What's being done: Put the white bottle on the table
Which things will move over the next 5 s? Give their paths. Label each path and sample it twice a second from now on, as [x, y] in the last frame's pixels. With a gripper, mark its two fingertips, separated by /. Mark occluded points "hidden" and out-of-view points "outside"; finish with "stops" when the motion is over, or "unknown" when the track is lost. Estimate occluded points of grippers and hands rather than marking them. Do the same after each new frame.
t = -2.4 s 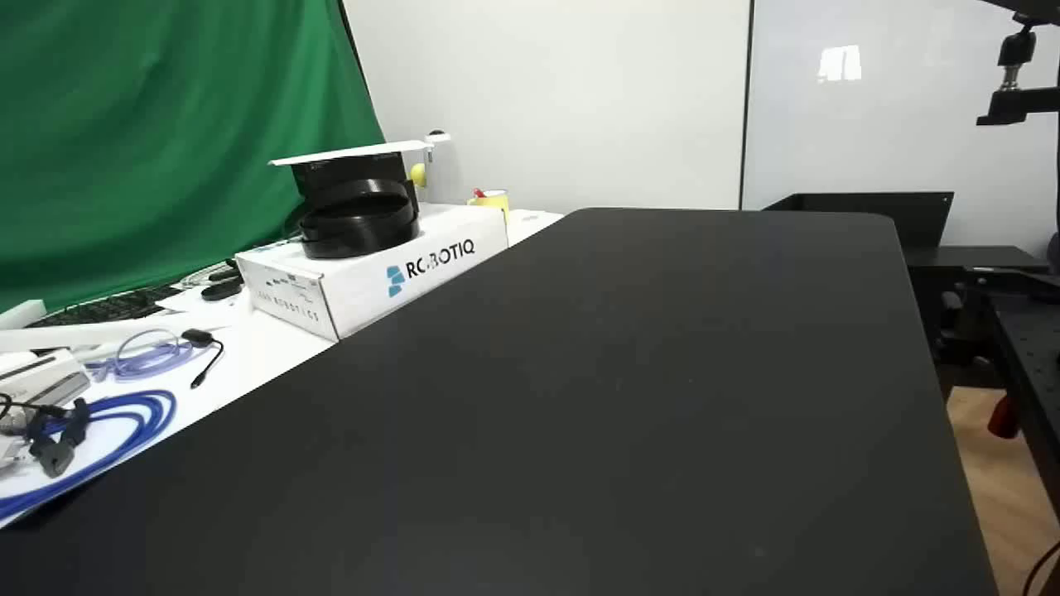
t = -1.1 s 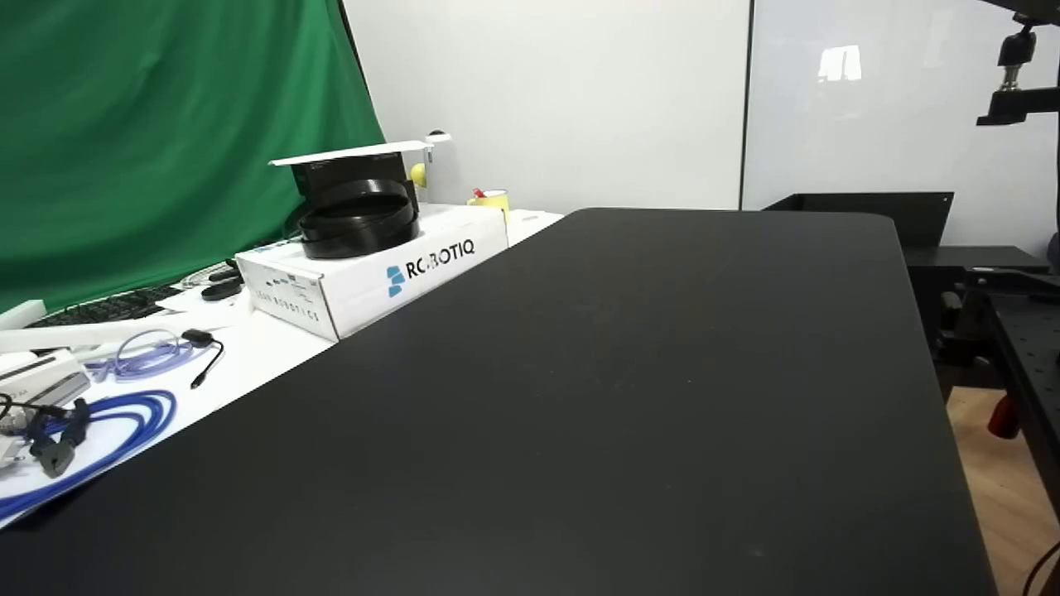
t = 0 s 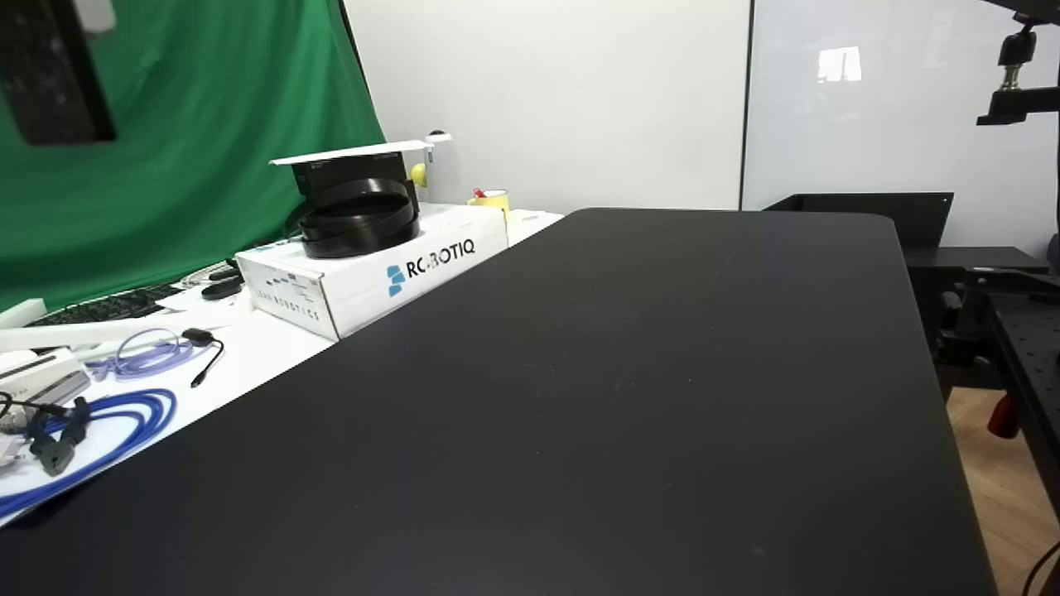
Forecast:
black two-finger gripper: [0, 166]/[70, 139] [0, 166]/[101, 139] [0, 215]/[156, 175] [0, 433]/[28, 340] outside outside outside outside outside outside outside

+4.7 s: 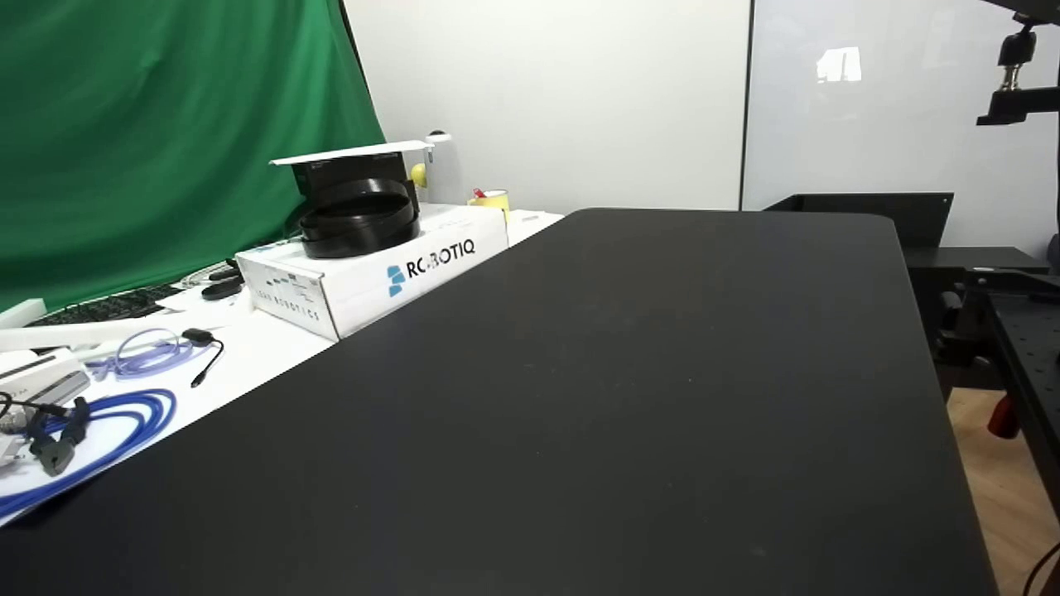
white pill bottle: hidden hidden hidden hidden hidden hidden [383, 471] [512, 333] [589, 328] [652, 326] [658, 336]
black two-finger gripper: outside outside outside outside outside outside [342, 463]/[401, 397] [500, 308]/[533, 283] [580, 303]/[608, 281] [645, 296]/[671, 276] [646, 283]/[687, 254]

